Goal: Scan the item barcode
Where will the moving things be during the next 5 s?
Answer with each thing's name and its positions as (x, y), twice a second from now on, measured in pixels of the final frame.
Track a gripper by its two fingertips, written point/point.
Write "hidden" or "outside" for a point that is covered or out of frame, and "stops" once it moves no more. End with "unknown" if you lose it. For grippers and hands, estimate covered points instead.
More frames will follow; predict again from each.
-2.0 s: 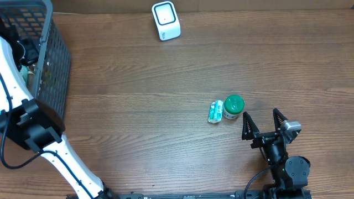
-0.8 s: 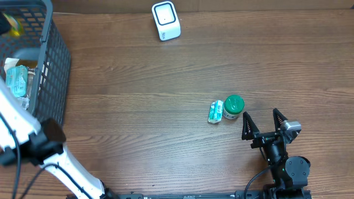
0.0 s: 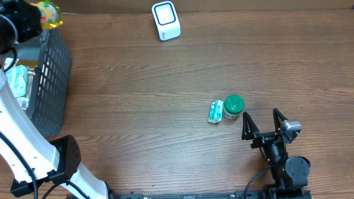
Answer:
yellow bottle with silver cap: (46, 15) (96, 27) (141, 54) (168, 80) (188, 104) (195, 107) stops
robot's left gripper: (29, 19)/(41, 14) (83, 27)/(94, 25) (130, 50)/(141, 49) (160, 74)/(169, 73) (181, 97)/(189, 97) (189, 103)/(197, 104) (184, 102)/(201, 104) (188, 101)/(202, 102) (187, 102)/(205, 102) (184, 90)/(212, 94) (109, 6)/(146, 5)

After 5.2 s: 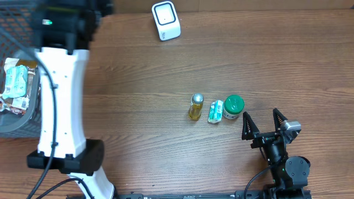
robot's left gripper: (51, 4)/outside outside/(11, 15) outside outside/(16, 64) (2, 78)/(21, 72) (11, 82)/(24, 78) outside/(9, 65) (16, 87)/(28, 82) (20, 87)/(20, 87) (17, 88)/(17, 88) (17, 92)/(17, 91)

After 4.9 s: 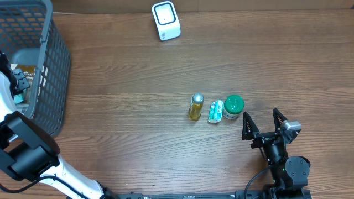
beige snack bag with clear window: (18, 90) (18, 90) (18, 90) (19, 90) (19, 90) (19, 90) (19, 89) (19, 90) (18, 91) (18, 91) (3, 45)
robot's left gripper: (16, 91)/(17, 91) (13, 93)/(19, 90) outside/(28, 80) (12, 96)/(40, 89) (23, 91)/(29, 90) (19, 87)/(23, 86) (22, 90)/(25, 89) (14, 101)/(42, 93) (23, 99)/(36, 95) (23, 92)/(25, 91) outside

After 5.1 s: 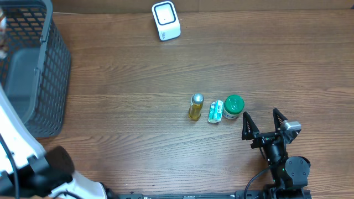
flat teal packet: hidden (62, 14) (139, 71) (154, 83) (161, 92) (169, 100) (179, 97) stops
beige snack bag with clear window: (1, 35) (80, 43) (142, 86) (155, 97) (160, 103) (161, 108) (160, 108) (160, 108) (159, 110) (155, 110) (153, 110)
robot's left gripper: outside (70, 31)/(73, 30) (139, 79)/(141, 78) (159, 101)/(161, 100) (158, 102)/(160, 101) (152, 104)/(165, 99) (152, 103)/(165, 101) (155, 105)/(163, 105) (148, 129)/(158, 129) (142, 131)/(155, 132) (143, 112)/(152, 112)

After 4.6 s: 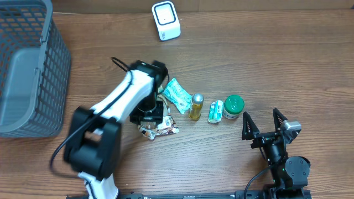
robot's left gripper: (140, 125)/(155, 126) (143, 114)/(151, 113) (137, 126)/(146, 126) (132, 110)/(140, 110) (135, 108)/(141, 107) (134, 117)/(141, 117) (136, 92)/(144, 91) (143, 107)/(149, 106) (141, 112)/(147, 111) (152, 85)/(158, 84) (165, 102)/(166, 101)

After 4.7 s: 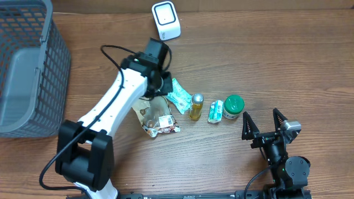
robot's left gripper: (163, 92)/(165, 92) (163, 105)/(164, 105) (158, 110)/(159, 110) (152, 117)/(160, 116) (148, 108)/(159, 106) (135, 103)/(142, 102) (132, 108)/(138, 106) (139, 102)/(147, 100) (139, 112)/(144, 111) (136, 132)/(140, 131) (138, 110)/(142, 110)

